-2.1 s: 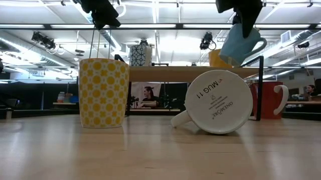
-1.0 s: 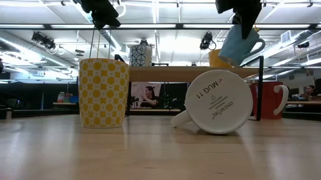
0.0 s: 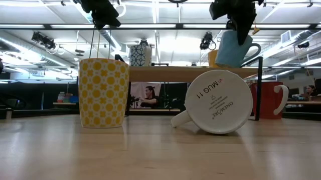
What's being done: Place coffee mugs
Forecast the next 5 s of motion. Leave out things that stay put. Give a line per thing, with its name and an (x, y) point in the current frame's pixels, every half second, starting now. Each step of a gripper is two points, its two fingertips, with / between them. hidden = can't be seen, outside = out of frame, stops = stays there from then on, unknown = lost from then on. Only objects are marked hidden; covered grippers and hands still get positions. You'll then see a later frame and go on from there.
light blue mug: (235, 50) (232, 49) (227, 51) (232, 51) (234, 51) stops
robot's left gripper: (119, 25)/(117, 16) (119, 25)/(117, 16) (119, 25)/(117, 16) (119, 25)/(117, 16) (119, 25)/(117, 16) (119, 25)/(117, 16) (119, 25)/(117, 16) (118, 26)/(118, 16) (86, 32)/(92, 19) (78, 35)/(88, 23) (71, 58)/(83, 49)
robot's right gripper: (241, 45)/(240, 46) (241, 44)/(240, 46) (233, 44)/(231, 46) (230, 44)/(230, 45) (231, 46)/(231, 46) (231, 46)/(231, 47) (231, 46)/(231, 48) (231, 33)/(231, 36) (219, 15)/(219, 19) (218, 9)/(218, 14) outside/(211, 4)

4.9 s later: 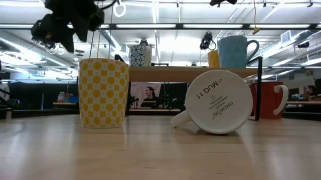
yellow dotted mug: (103, 93) (103, 93) (97, 92) (87, 89) (72, 86) (73, 90) (76, 92) (77, 93) (77, 93) (76, 93) (71, 92)
robot's left gripper: (71, 53)/(82, 44) (78, 74)/(91, 67) (76, 85)/(89, 79) (77, 85)/(79, 84) (80, 85)/(77, 84) (95, 85)/(91, 85) (100, 86)/(92, 87) (104, 85)/(89, 87) (93, 87)/(82, 88) (73, 89)/(68, 88) (67, 89)/(66, 88)

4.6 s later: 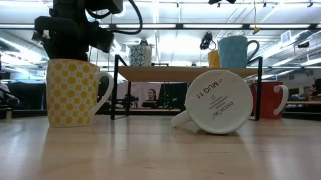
yellow dotted mug: (76, 93) (70, 92) (73, 85) (106, 53) (132, 26) (131, 37) (132, 43) (133, 45) (134, 48) (136, 48) (137, 49)
robot's left gripper: (70, 89)/(67, 88) (67, 89)/(67, 88) (78, 89)/(77, 89) (115, 51)/(115, 50) (134, 30)/(134, 30) (129, 41)/(129, 40) (128, 46)/(129, 45) stops

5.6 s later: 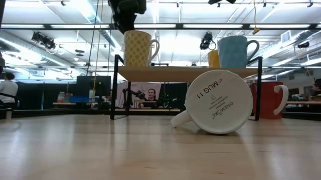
robot's left gripper: (132, 42)/(133, 41) (132, 42)/(133, 40) (131, 38)/(132, 37) (126, 33)/(127, 31) (116, 16)/(117, 14) stops
robot's right gripper: outside/(210, 3) outside/(210, 3) outside/(210, 3) outside/(210, 4) (222, 8)/(224, 11) (255, 27)/(258, 27) (267, 51)/(271, 51) (274, 69)/(279, 69) (275, 80)/(280, 80) (277, 88)/(282, 88) (278, 92)/(283, 91)

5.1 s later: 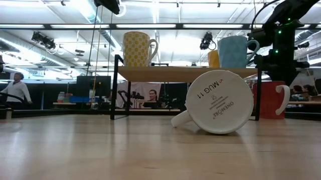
red mug with white handle: (270, 100) (273, 99) (273, 98) (264, 76) (254, 51) (245, 26) (234, 21) (194, 16) (186, 27) (179, 37) (173, 47)
robot's left gripper: (117, 14)/(118, 11) (115, 10)/(115, 7) (89, 3)/outside (87, 26)/(86, 22) (94, 37)/(93, 34) (94, 37)/(93, 34) stops
robot's right gripper: (278, 92)/(283, 91) (279, 91)/(279, 91) (276, 85)/(277, 85) (268, 66)/(268, 66) (263, 40)/(263, 40) (254, 19)/(254, 19) (243, 15)/(243, 16) (201, 14)/(202, 14) (182, 26)/(183, 27) (183, 39)/(183, 39) (180, 44)/(180, 44)

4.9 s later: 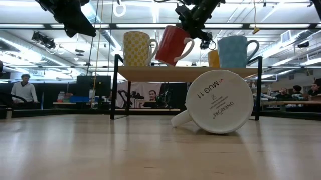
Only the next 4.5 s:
red mug with white handle: (173, 46) (172, 49) (171, 51) (171, 53) (171, 54) (170, 55) (169, 55) (168, 55) stops
robot's right gripper: (180, 43)/(180, 44) (181, 44)/(181, 45) (177, 51)/(177, 52) (177, 52)/(178, 52) (176, 51)/(177, 52) (174, 50)/(176, 51) (174, 49)/(176, 51) (173, 48)/(177, 52) (169, 46)/(174, 50) (167, 44)/(172, 49)

